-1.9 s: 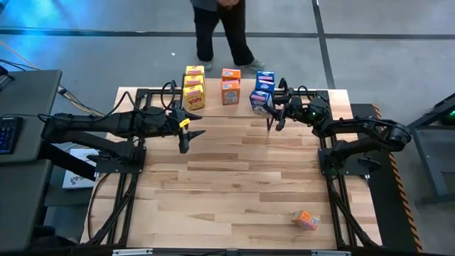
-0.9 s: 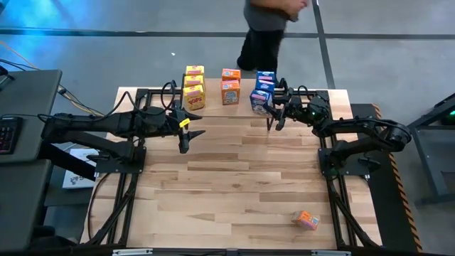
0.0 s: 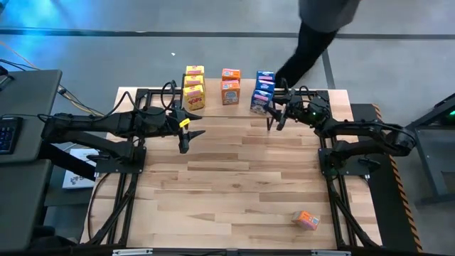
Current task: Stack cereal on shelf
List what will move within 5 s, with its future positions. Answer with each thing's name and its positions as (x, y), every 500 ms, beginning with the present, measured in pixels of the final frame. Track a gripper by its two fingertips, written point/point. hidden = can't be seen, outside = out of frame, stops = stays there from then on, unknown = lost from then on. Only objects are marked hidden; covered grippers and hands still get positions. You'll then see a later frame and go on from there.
robot's right gripper: (264, 106)/(267, 98) (266, 104)/(270, 97) (266, 107)/(270, 99) (269, 107)/(274, 99) (268, 118)/(273, 110) (254, 125)/(260, 117) (237, 119)/(246, 114) (234, 111)/(243, 107) (238, 107)/(248, 104) (241, 107)/(251, 104) (243, 109)/(253, 106)

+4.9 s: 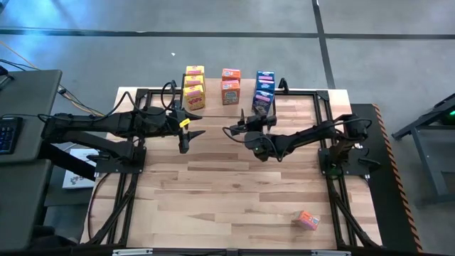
robot's right gripper: (242, 109)/(253, 106) (245, 114)/(256, 111) (252, 115)/(262, 112) (255, 113)/(266, 111) (257, 110)/(267, 108) (254, 118)/(264, 115) (257, 141)/(263, 133) (276, 162)/(282, 153) (290, 187)/(296, 178) (300, 212)/(309, 200) (303, 228)/(311, 216)

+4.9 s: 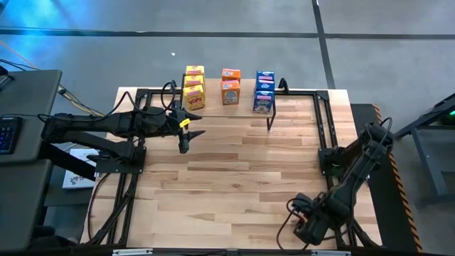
orange cereal box: (306, 220) (306, 220) (304, 220) hidden hidden hidden hidden hidden (228, 106) (229, 104) (231, 103)
robot's right gripper: (302, 227)/(310, 215) (303, 227)/(311, 215) (303, 222)/(310, 214) (303, 221)/(308, 214) (298, 219)/(302, 214) (278, 192)/(281, 185) (257, 155)/(259, 148) (242, 127)/(242, 120) (238, 105)/(238, 97) (237, 105)/(237, 97) (239, 110)/(239, 102)

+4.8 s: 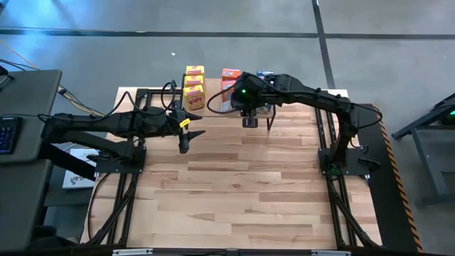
robot's right gripper: (238, 109)/(238, 101) (240, 109)/(240, 101) (240, 109)/(240, 101) (240, 107)/(240, 100) (238, 108)/(238, 100) (238, 107)/(238, 96) (236, 105)/(237, 93) (239, 103)/(241, 90) (240, 120)/(242, 107) (228, 131)/(231, 119) (225, 119)/(229, 108)

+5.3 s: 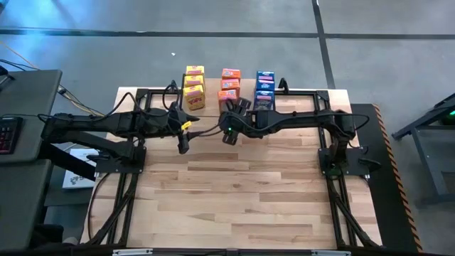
robot's left gripper: (200, 120)/(203, 132) (202, 118)/(205, 130) (209, 106)/(214, 118) (215, 102)/(220, 113) (217, 100)/(223, 110) (220, 100)/(226, 110) (217, 96)/(224, 106) (220, 105)/(226, 116) (226, 111)/(231, 123) (225, 106)/(230, 117) (226, 110)/(231, 122)
robot's right gripper: (225, 121)/(229, 110) (230, 116)/(234, 103) (241, 98)/(247, 85) (242, 98)/(248, 85) (242, 99)/(247, 86) stops

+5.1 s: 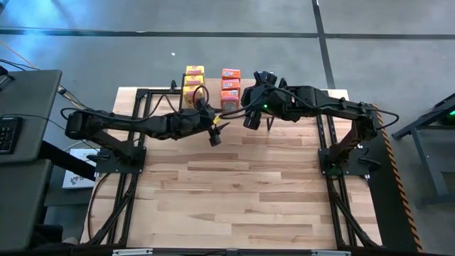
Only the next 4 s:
robot's left gripper: (225, 111)/(230, 122) (207, 117)/(209, 129) (187, 127)/(189, 139) (181, 132)/(182, 144) (178, 134)/(180, 145) (177, 133)/(179, 144) (177, 130)/(179, 142) (177, 132)/(179, 143) (178, 135)/(179, 147)
robot's right gripper: (241, 102)/(246, 89) (249, 112)/(253, 98) (261, 120)/(268, 108) (262, 136)/(266, 124) (273, 142)/(277, 130) (281, 157)/(280, 145) (285, 167)/(282, 155) stops

